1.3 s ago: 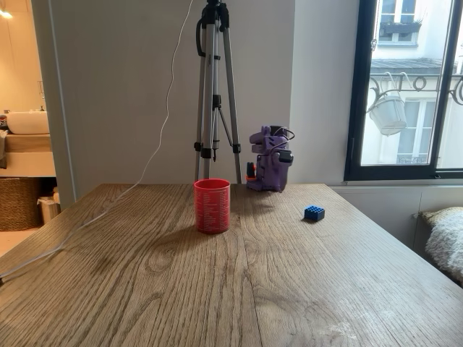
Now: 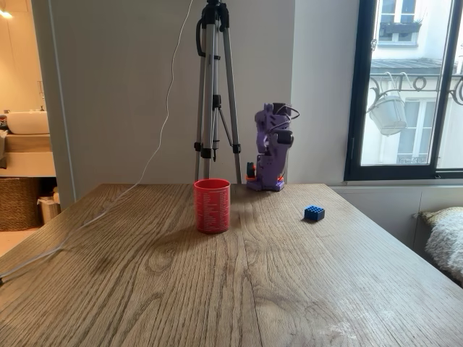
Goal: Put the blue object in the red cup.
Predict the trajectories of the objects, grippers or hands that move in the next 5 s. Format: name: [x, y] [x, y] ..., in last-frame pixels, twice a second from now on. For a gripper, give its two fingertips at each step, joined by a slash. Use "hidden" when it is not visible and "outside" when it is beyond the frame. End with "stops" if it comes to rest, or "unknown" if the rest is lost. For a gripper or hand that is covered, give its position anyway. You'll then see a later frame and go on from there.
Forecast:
blue toy brick: [314, 213] [314, 213] [314, 213] [314, 213] [314, 213] [312, 213] [309, 212] [305, 211] [296, 208] [253, 173] [219, 146]
purple robot gripper: [264, 185]/[266, 187] [281, 190]/[284, 191] [299, 195]/[302, 195] [312, 199]/[318, 200] [308, 199]/[322, 204] [304, 201]/[321, 208] [300, 203]/[318, 213] [296, 204]/[314, 216] [293, 202]/[305, 213] [254, 168]/[261, 176] [223, 142]/[225, 149]

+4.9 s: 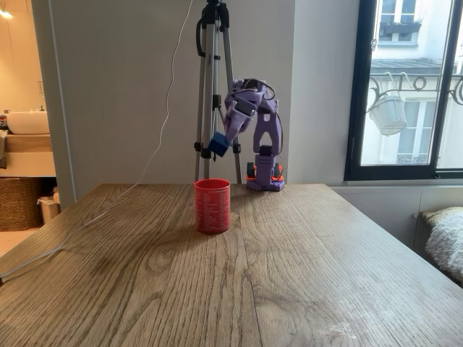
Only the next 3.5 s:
blue toy brick: [219, 145] [218, 154] hidden hidden hidden hidden hidden hidden
purple robot gripper: [224, 140]/[226, 146] [223, 151]/[223, 159] [223, 156]/[222, 165] [225, 158]/[224, 167] [241, 142]/[241, 150] [278, 100]/[280, 103] [273, 138]/[275, 140] [268, 175]/[270, 177]

